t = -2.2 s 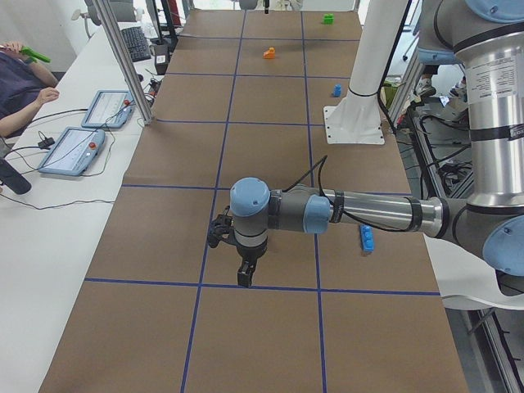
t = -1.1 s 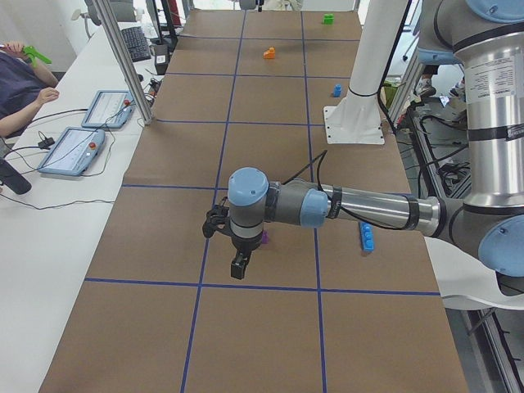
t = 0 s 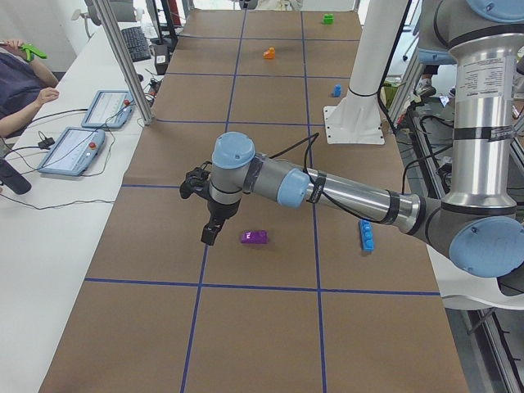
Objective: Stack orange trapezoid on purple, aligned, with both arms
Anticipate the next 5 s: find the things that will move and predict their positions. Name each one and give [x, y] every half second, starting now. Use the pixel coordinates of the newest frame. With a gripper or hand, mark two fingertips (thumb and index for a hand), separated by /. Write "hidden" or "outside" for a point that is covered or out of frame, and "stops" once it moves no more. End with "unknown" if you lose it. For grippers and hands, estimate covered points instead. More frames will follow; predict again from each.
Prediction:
purple trapezoid block: [254, 237] [254, 237] [254, 237] [254, 237] [254, 237] [253, 225] [252, 205] [252, 185] [255, 154] [259, 122] [261, 118]
green-handled reacher tool: [29, 51] [23, 46] [25, 50] [25, 50] [21, 39] [18, 37] [16, 41] [13, 44] [22, 48] [33, 51] [33, 49]
hand on the left: [20, 49]/[23, 43] [16, 47]/[17, 40] [18, 49]/[21, 42] [19, 49]/[21, 43] [15, 46]/[14, 40] [13, 45]/[10, 39] [12, 47]/[9, 40] [11, 48]/[8, 41] [16, 49]/[16, 42] [22, 49]/[25, 43] [20, 48]/[24, 43]
robot's left gripper: [210, 243]/[225, 219] [223, 233]/[236, 210] [234, 243]/[242, 220] [242, 243]/[248, 222] [248, 245]/[254, 226] [253, 246]/[257, 235] [255, 234]/[258, 227] [252, 194]/[255, 187] [258, 147]/[259, 141] [261, 124]/[262, 119] [261, 120]/[261, 115]
robot's right gripper: [245, 9]/[241, 3] [243, 24]/[237, 18] stops

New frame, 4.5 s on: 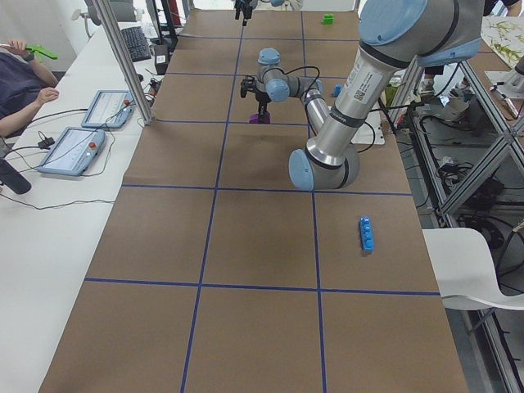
green-handled reacher tool: [34, 51] [33, 49] [31, 48] [29, 37] [20, 37] [22, 44] [27, 47] [22, 45] [26, 47] [27, 47] [19, 44]
hand on the left: [22, 49]/[25, 43] [20, 48]/[24, 43] [18, 48]/[22, 42] [18, 45]/[18, 39] [13, 44]/[9, 38] [15, 46]/[13, 41] [16, 47]/[19, 42] [12, 46]/[14, 39] [14, 47]/[16, 41] [16, 47]/[18, 41] [14, 45]/[13, 39]
bystander's hand: outside outside outside outside outside outside outside [509, 39]/[499, 42] [501, 43]/[492, 44] [494, 47]/[486, 46] [494, 47]/[486, 46]
robot's left gripper: [261, 123]/[262, 118] [261, 120]/[261, 116] [264, 121]/[265, 116] [265, 122]/[265, 118] [265, 124]/[266, 120] [266, 124]/[267, 120] [268, 124]/[268, 120] [268, 126]/[269, 116] [264, 114]/[266, 102] [253, 107]/[259, 94] [235, 140]/[246, 127]
robot's right gripper: [244, 27]/[237, 21] [244, 27]/[237, 21] [244, 27]/[237, 21] [244, 27]/[237, 21] [244, 27]/[237, 21] [244, 27]/[237, 21] [244, 27]/[237, 21] [244, 27]/[238, 21] [248, 29]/[242, 23] [259, 36]/[254, 32] [268, 40]/[265, 34]

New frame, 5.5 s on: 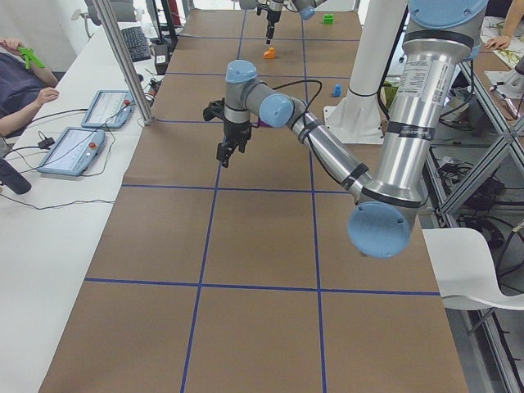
orange trapezoid block: [269, 53] [269, 53] [269, 53] [269, 54] [266, 55] [258, 60] [249, 69] [255, 84] [261, 100] [266, 110] [267, 111]
green-handled reacher tool: [28, 56] [26, 53] [24, 51] [26, 50] [25, 47] [22, 55] [22, 76] [23, 80] [23, 83] stops
hand on the left: [19, 49]/[23, 43] [18, 49]/[22, 42] [16, 48]/[20, 42] [17, 49]/[21, 43] [16, 50]/[18, 43] [16, 60]/[15, 58] [22, 79]/[16, 84] [23, 84]/[17, 90] [23, 88]/[18, 95] stops
robot's left gripper: [225, 167]/[241, 154] [229, 187]/[244, 172] [228, 187]/[244, 172] [228, 187]/[244, 172] [230, 197]/[244, 181] [220, 217]/[235, 199] [207, 262]/[226, 239] [211, 280]/[229, 254] [217, 283]/[235, 256] stops
robot's right gripper: [268, 45]/[267, 39] [269, 52]/[269, 45] [269, 55]/[269, 51] [270, 56]/[269, 53] [268, 56]/[267, 53] [254, 60]/[253, 57] [248, 70]/[248, 67] [256, 88]/[256, 85] [262, 106]/[263, 102] [265, 111]/[266, 107] [266, 112]/[267, 108]

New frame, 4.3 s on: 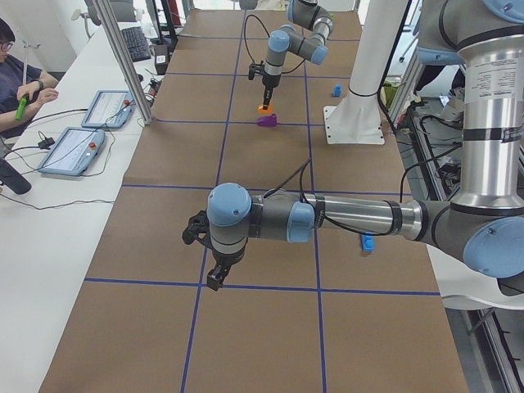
robot's left gripper: [219, 284]/[237, 257] [220, 284]/[237, 258] [220, 284]/[237, 258] [220, 284]/[237, 258] [219, 284]/[237, 257] [219, 283]/[236, 256] [218, 283]/[236, 256] [220, 285]/[237, 258] [226, 291]/[242, 264] stops
robot's right gripper: [264, 110]/[265, 105] [266, 112]/[266, 107] [267, 113]/[268, 108] [268, 113]/[268, 109] [268, 115]/[269, 111] [268, 117]/[268, 112] [268, 118]/[268, 110] [265, 112]/[265, 100] [248, 84]/[248, 75] [238, 51]/[235, 43] [242, 21]/[238, 14]

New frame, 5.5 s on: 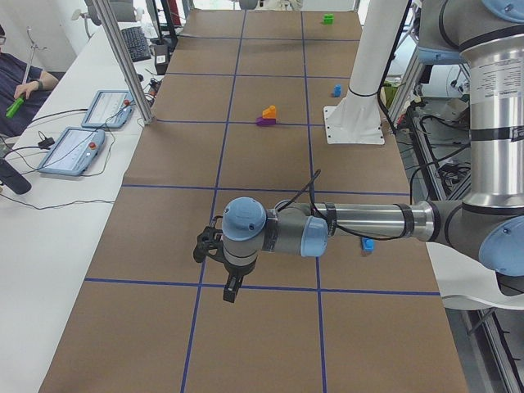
robot's left gripper: [232, 295]/[243, 266] [235, 297]/[246, 267] [240, 299]/[250, 269] [241, 295]/[251, 265] stops
robot's right gripper: [262, 8]/[259, 2] [270, 5]/outside outside outside [267, 1]/outside [265, 5]/outside stops

